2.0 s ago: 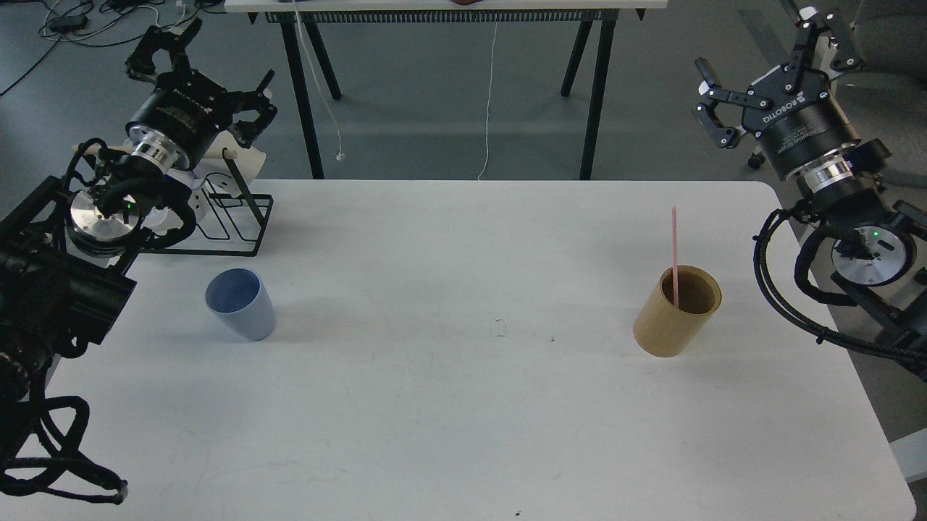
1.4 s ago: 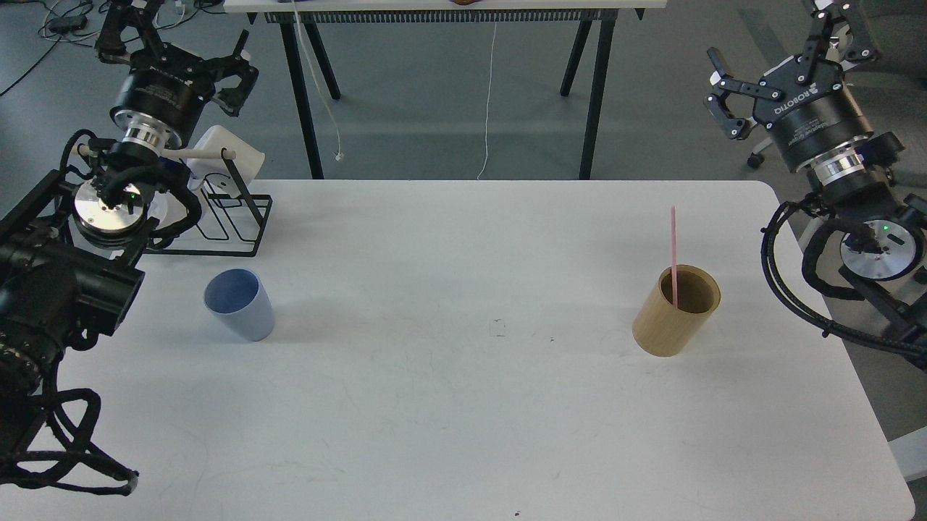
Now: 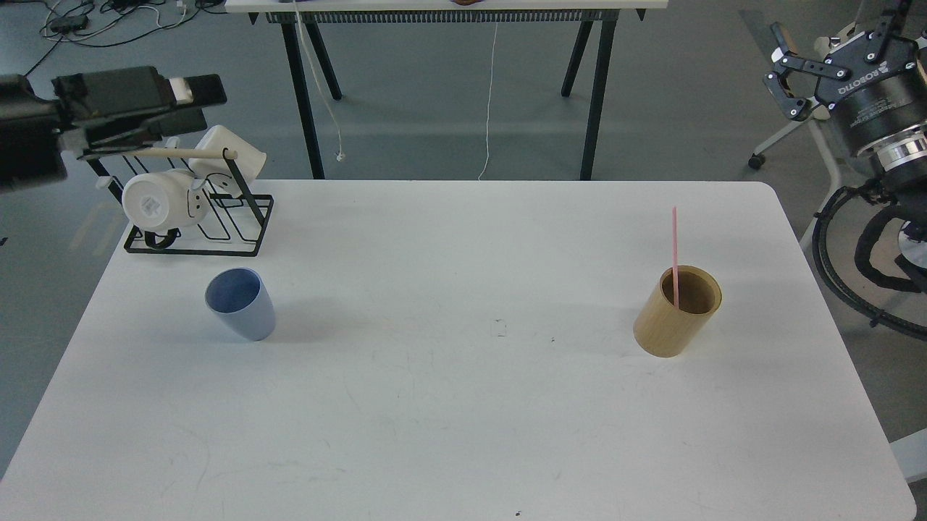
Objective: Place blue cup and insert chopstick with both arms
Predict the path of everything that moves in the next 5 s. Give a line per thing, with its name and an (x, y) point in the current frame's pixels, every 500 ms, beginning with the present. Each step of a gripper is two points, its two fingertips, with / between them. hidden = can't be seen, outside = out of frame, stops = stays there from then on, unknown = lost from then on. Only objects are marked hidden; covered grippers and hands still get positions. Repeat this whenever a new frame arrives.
blue cup: (240, 304) (240, 304) (240, 304) (240, 304) (233, 298) (223, 291) (361, 252) (461, 308) (459, 312) (461, 313) (466, 317)
robot's left gripper: (213, 101)/(188, 123) (190, 255)/(141, 238) (214, 261)/(165, 246) (228, 280)/(185, 269) (213, 287)/(197, 284) (195, 282)/(195, 282) (290, 209)/(290, 209) (449, 277)/(449, 277) (453, 285)/(453, 283) (452, 286)/(449, 281) (463, 294)/(452, 273)
robot's right gripper: outside/(785, 19) outside/(790, 22) outside/(795, 31) outside/(801, 40) outside/(810, 39) outside/(811, 45) outside/(845, 43) outside/(901, 39) outside/(918, 42) stops

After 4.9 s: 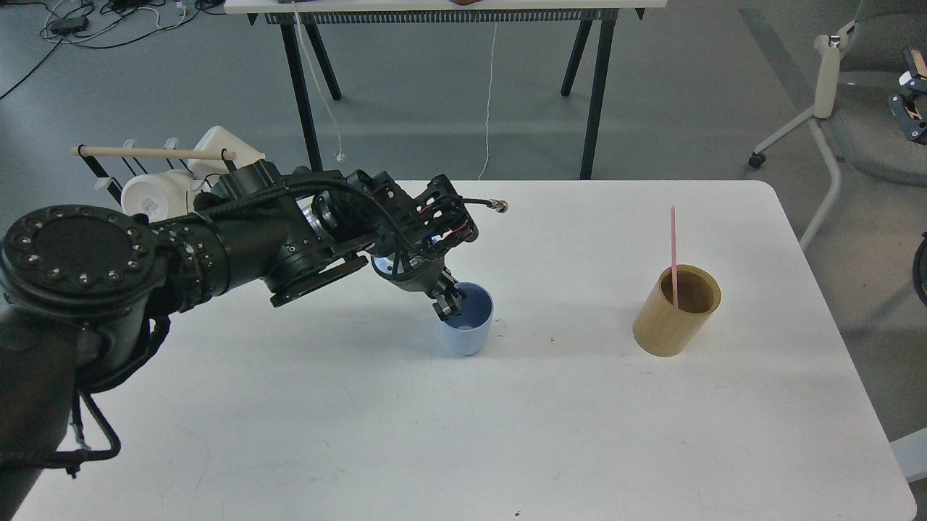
pink chopstick: (675, 272) (675, 272) (675, 272) (675, 272) (675, 272) (675, 272) (673, 272) (680, 265) (696, 170) (612, 148) (510, 200)
robot's left gripper: (456, 295)/(447, 277) (535, 266)/(497, 232) (461, 35)/(428, 65) outside outside/(136, 31) outside/(148, 64) (106, 21)/(149, 83) (117, 25)/(160, 86) (139, 46)/(179, 105) (149, 158)/(180, 207) (149, 167)/(179, 216)
robot's right gripper: outside/(918, 43) outside/(920, 39) outside/(920, 9) (774, 75)/(787, 106) (696, 214)/(735, 202) (669, 225)/(697, 219) (653, 223)/(662, 221) (665, 217)/(666, 217) (737, 104)/(737, 104) (584, 76)/(584, 76) (497, 143)/(497, 143)

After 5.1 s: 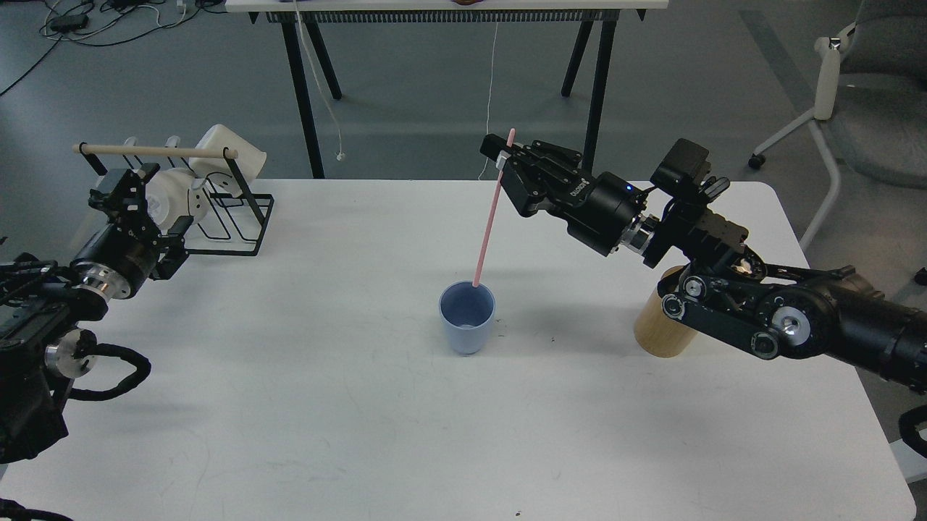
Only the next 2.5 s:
pink chopstick: (494, 208) (478, 229) (462, 259) (462, 275) stops
robot's left gripper: (152, 168)/(182, 217) (158, 175)/(187, 224) (152, 183)/(181, 231) (152, 182)/(181, 230) (156, 174)/(186, 222) (130, 151)/(164, 201)
robot's right gripper: (488, 145)/(488, 145) (467, 158)/(467, 158) (451, 198)/(454, 195) (423, 225)/(462, 201) (435, 88)/(476, 88) (604, 6)/(610, 52)

